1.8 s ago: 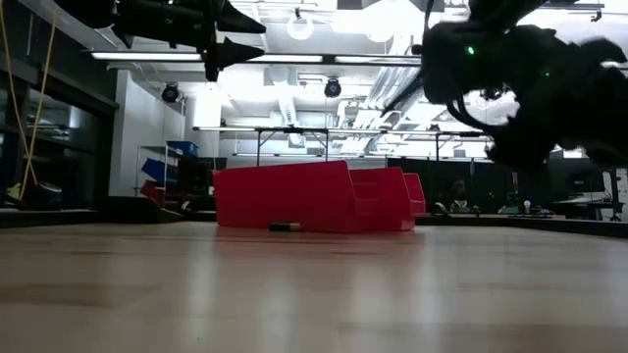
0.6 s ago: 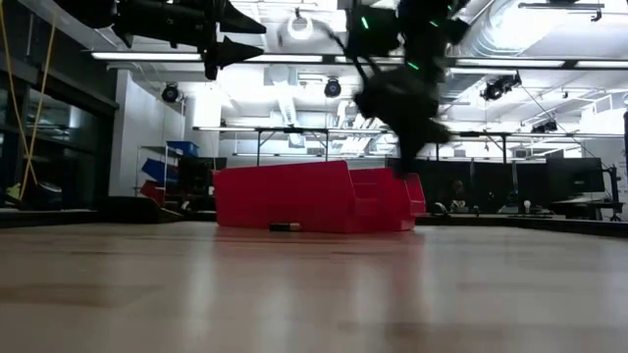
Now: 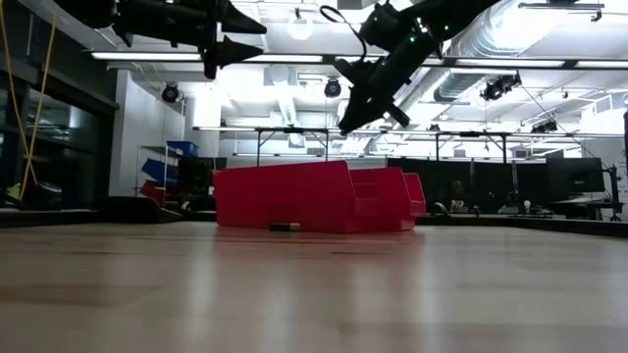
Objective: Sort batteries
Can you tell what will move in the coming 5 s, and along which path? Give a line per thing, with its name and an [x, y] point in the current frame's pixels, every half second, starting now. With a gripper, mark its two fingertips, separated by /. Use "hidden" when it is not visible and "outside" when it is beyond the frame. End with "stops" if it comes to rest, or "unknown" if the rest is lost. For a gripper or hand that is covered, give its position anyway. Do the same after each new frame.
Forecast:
grey battery: [344, 131] [353, 144] hidden hidden hidden hidden hidden hidden hidden hidden hidden
silver battery: hidden hidden hidden hidden hidden hidden hidden hidden [429, 229] [438, 230] [448, 224]
robot's right gripper: [342, 128]/[345, 130] [349, 135]/[357, 140] [417, 157]/[433, 165] [619, 206]/outside outside outside outside [462, 205]/[462, 205] [428, 156]/[428, 156] [478, 214]/[502, 214] [439, 231]/[469, 236]

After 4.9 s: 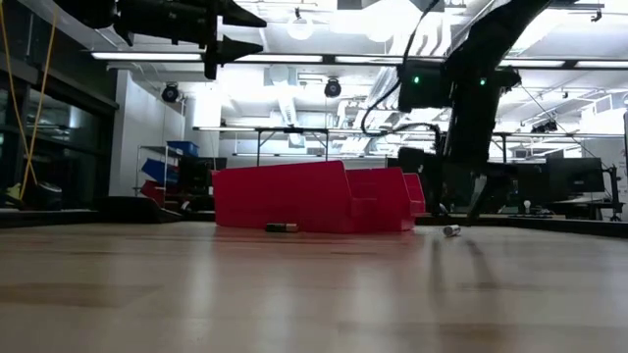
silver battery: [451, 230] [433, 200] [414, 169] hidden hidden hidden hidden hidden hidden hidden hidden
robot's right gripper: [435, 221]/[464, 227] [471, 240]/[477, 241] [454, 159]/[458, 160] [378, 175]/[383, 179] [393, 139]/[412, 155] [483, 103]/[510, 140] outside outside outside outside outside

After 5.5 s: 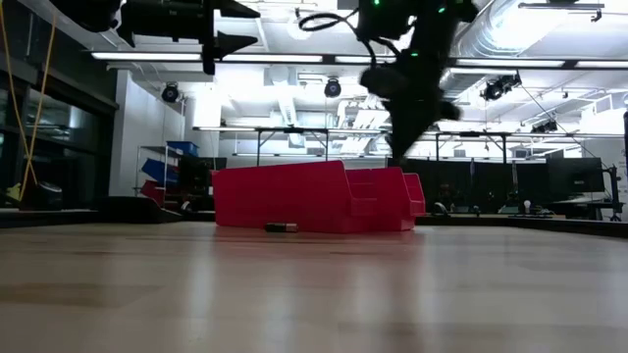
robot's right gripper: [396, 158]/[399, 159] [365, 149]/[370, 152] [358, 126]/[375, 139] [563, 164]/[572, 178] outside outside [488, 224]/[491, 225] [328, 147]/[331, 150] [319, 136]/[339, 150] [620, 171]/[581, 197] outside

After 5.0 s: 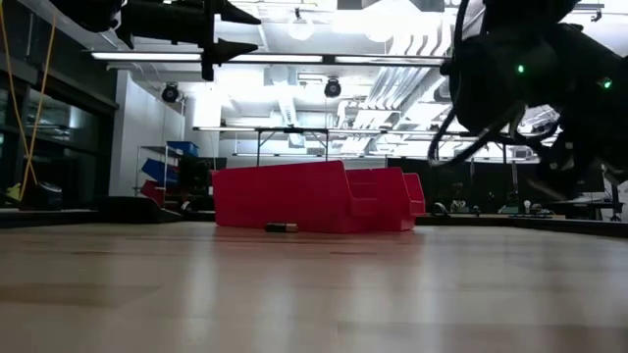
black and copper battery: hidden hidden hidden hidden hidden hidden [431, 227] [448, 227] [447, 227] [447, 227] [446, 212]
robot's left gripper: [257, 46]/[260, 23] [257, 46]/[260, 23] [257, 52]/[261, 30] [257, 53]/[261, 31] [257, 53]/[261, 31] [257, 53]/[261, 32] [257, 53]/[261, 32] [257, 53]/[261, 31] [257, 53]/[261, 31] [256, 57]/[260, 35] [254, 62]/[260, 41]
robot's right gripper: outside outside outside outside outside outside outside [532, 224]/[542, 219] [447, 206]/[440, 204] [444, 226]/[434, 222] [469, 240]/[467, 239]

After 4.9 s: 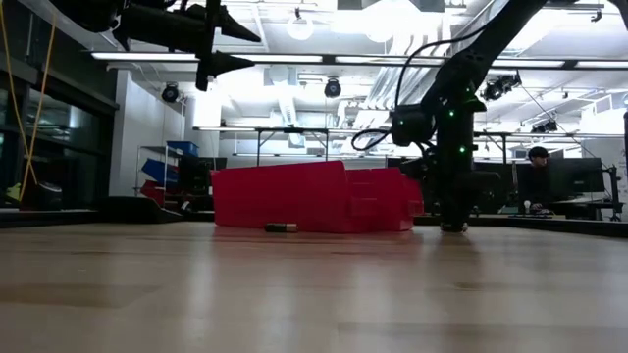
black and copper battery: [282, 227] [282, 227] [282, 227] [282, 227] [282, 227] [282, 227] [241, 223] [265, 178] [280, 152] hidden hidden
black and copper battery: [453, 227] [417, 155] hidden hidden hidden hidden hidden hidden hidden hidden hidden
robot's left gripper: [254, 62]/[260, 41] [254, 62]/[260, 41] [255, 62]/[260, 40] [260, 110]/[263, 95] [290, 178]/[289, 174] [281, 230]/[283, 234] [242, 231]/[242, 230] [283, 147]/[285, 145] [274, 121]/[280, 112] [241, 62]/[249, 49] [241, 63]/[248, 52]
robot's right gripper: [464, 241]/[456, 239] [403, 162]/[403, 164] [314, 149]/[321, 155] [344, 91]/[354, 99] [381, 56]/[393, 64] [384, 60]/[396, 68] [384, 59]/[395, 68] [382, 59]/[394, 67] [366, 49]/[376, 71] [582, 164]/outside outside

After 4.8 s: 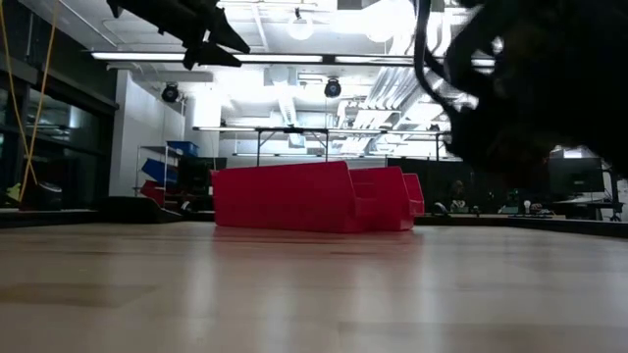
robot's left gripper: [241, 64]/[249, 51] [241, 64]/[248, 53] [237, 50]/[243, 40] [226, 34]/[233, 17] [200, 40]/[202, 34] [222, 82]/[222, 81] [186, 81]/[186, 81] [174, 63]/[174, 63] [173, 64]/[173, 64] [170, 98]/[170, 98] [168, 97]/[168, 97]
robot's right gripper: outside outside [416, 176]/[419, 176] [326, 146]/[330, 150] [338, 107]/[348, 119] [377, 72]/[378, 73] [392, 43]/[392, 43] [442, 65]/[442, 65] [471, 99]/[471, 99] [478, 155]/[478, 155] [509, 41]/[509, 41]

